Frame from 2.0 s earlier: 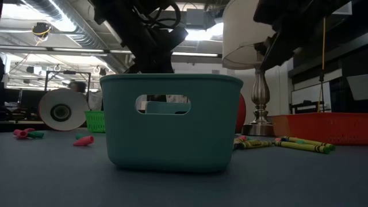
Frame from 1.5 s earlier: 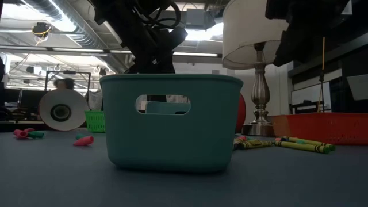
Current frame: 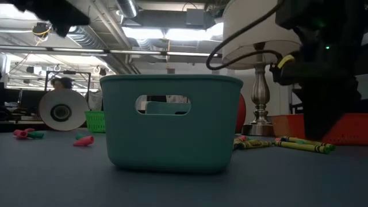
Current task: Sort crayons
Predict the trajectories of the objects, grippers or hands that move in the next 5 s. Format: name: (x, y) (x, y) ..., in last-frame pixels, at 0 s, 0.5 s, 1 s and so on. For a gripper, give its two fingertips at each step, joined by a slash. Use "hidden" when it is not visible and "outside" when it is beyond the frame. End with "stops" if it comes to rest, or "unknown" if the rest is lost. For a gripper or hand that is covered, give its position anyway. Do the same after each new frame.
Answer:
light green crayon: (309, 143) (309, 143) (309, 143) (309, 143) (311, 143) (311, 143) (311, 143) (331, 117) (353, 88) hidden hidden
robot's left gripper: (91, 24)/(90, 21) (82, 35)/(80, 32) (88, 30)/(85, 28) (94, 46)/(93, 45) (97, 49)/(95, 48) stops
robot's right gripper: (305, 140)/(311, 141) (304, 144)/(310, 145) (302, 144)/(309, 144) (303, 144)/(309, 144) (307, 155)/(313, 153) (309, 156)/(315, 155) (312, 156)/(313, 156) (317, 130)/(318, 130) outside outside outside

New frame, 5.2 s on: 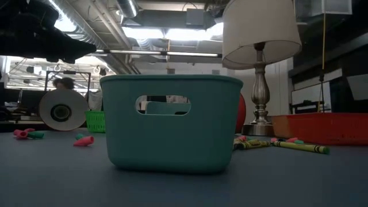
green crayon: (301, 147) (301, 147) (301, 147) (301, 147) (301, 147) (300, 146) (314, 109) (328, 72) (336, 50) hidden hidden
robot's right gripper: outside outside (323, 48)/(310, 56) (273, 108)/(271, 111) (284, 145)/(282, 144) (285, 152)/(284, 150) (288, 151)/(287, 150) (301, 101)/(300, 102) outside outside outside

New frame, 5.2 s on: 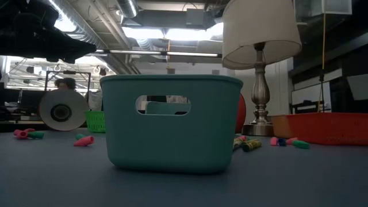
dark green crayon: (251, 145) (251, 145) (251, 145) (251, 145) (252, 145) (258, 145) (264, 145) (269, 145) (269, 145) stops
green crayon: (246, 143) (246, 143) (246, 143) (246, 143) (246, 143) (248, 143) (250, 144) (252, 144) (253, 144) (254, 144) (258, 144)
robot's right gripper: outside outside (329, 50)/(305, 55) (254, 103)/(239, 103) (252, 140)/(234, 138) (242, 143)/(226, 140) (248, 147)/(232, 144) (253, 150)/(237, 147) (248, 140)/(233, 138) (246, 142)/(233, 139) (249, 143)/(236, 140)

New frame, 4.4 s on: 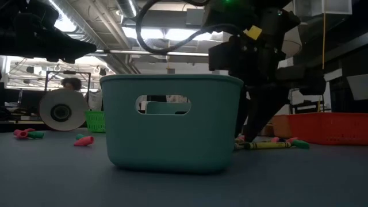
dark green crayon: (270, 145) (270, 145) (281, 147) (293, 149) (311, 151) (327, 153) (335, 154) stops
gray crayon: (235, 146) (235, 147) (238, 146) (241, 146) (258, 123) (283, 93) (297, 96) (299, 106) (297, 108) (296, 108) (271, 98)
green crayon: (253, 144) (258, 144) (262, 144) (266, 144) stops
robot's right gripper: (244, 141)/(231, 137) (249, 143)/(236, 140) (248, 148)/(237, 145) (242, 146)/(242, 146) (258, 126)/(257, 126) (290, 89)/(289, 89) (305, 94)/(304, 94) (302, 108)/(301, 108) (299, 108)/(299, 108) (299, 108)/(299, 108) (275, 100)/(275, 101)

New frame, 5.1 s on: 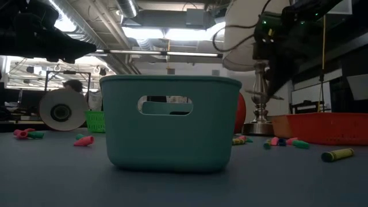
gray crayon: (265, 95) (219, 51) (176, 56) (134, 60) (127, 72) hidden hidden hidden hidden hidden hidden
robot's right gripper: (267, 96)/(267, 96) (222, 56)/(222, 56) (180, 50)/(180, 50) (133, 52)/(133, 53) (131, 75)/(131, 75) (130, 77)/(132, 78) (133, 72)/(137, 73) (180, 40)/(178, 44) (288, 50)/(272, 57) (275, 99)/(262, 100) (270, 125)/(257, 124)

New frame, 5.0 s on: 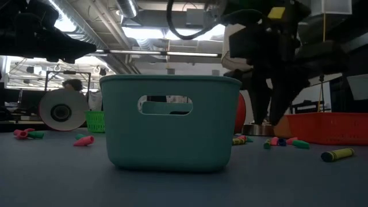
green crayon: (267, 144) (268, 144) (270, 144) (272, 144) (274, 123) (277, 83) hidden hidden hidden hidden hidden
pink eraser cap: (274, 141) (274, 141) (276, 141) (284, 142) (289, 143) stops
robot's right gripper: (270, 125)/(257, 124) (273, 143)/(260, 141) (270, 151)/(257, 148) (264, 151)/(260, 150) (259, 134)/(255, 134) (274, 73)/(272, 73) (362, 29)/(357, 31) outside outside outside outside/(360, 42)

